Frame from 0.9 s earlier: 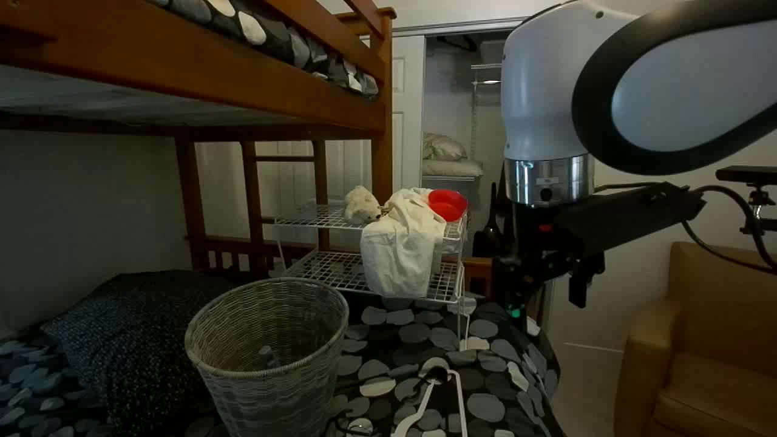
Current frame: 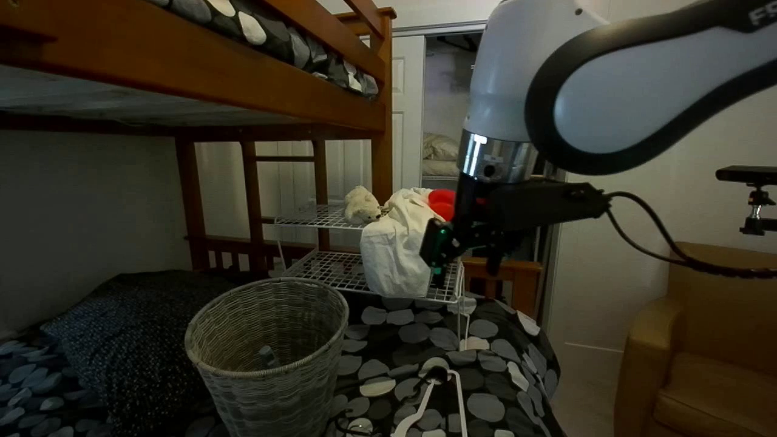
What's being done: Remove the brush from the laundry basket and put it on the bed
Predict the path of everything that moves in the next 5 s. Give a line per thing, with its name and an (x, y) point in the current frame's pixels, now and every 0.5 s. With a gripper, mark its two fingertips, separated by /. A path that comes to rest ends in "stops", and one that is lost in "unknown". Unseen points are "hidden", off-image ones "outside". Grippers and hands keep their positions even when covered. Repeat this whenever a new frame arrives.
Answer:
lint roller brush with blue handle: (276, 399) (276, 399) (276, 399) (276, 399) (276, 399) (276, 399) hidden hidden (268, 363) (268, 328) (266, 299)
gripper: (489, 273)/(441, 285) (402, 258)/(360, 271) (381, 273)/(339, 287) (332, 334)/(285, 357) (312, 323)/(267, 347) (293, 330)/(252, 359) (276, 343)/(249, 364) (264, 349)/(253, 358) (250, 314)/(238, 321) (271, 252)/(257, 254) (275, 209)/(260, 210)

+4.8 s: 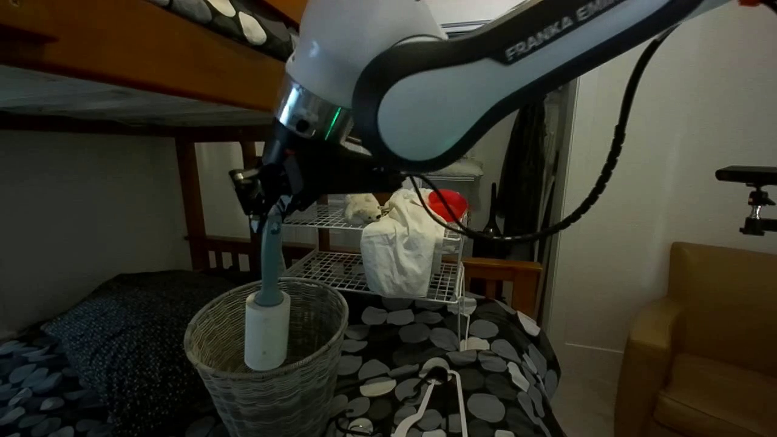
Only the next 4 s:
lint roller brush with blue handle: (268, 300) (261, 298) (225, 357) (187, 421) hidden hidden hidden hidden hidden
gripper: (272, 226)/(257, 227) (278, 194)/(262, 193) (221, 307)/(201, 311) (167, 417)/(146, 422) outside outside outside outside (136, 425)/(47, 418)

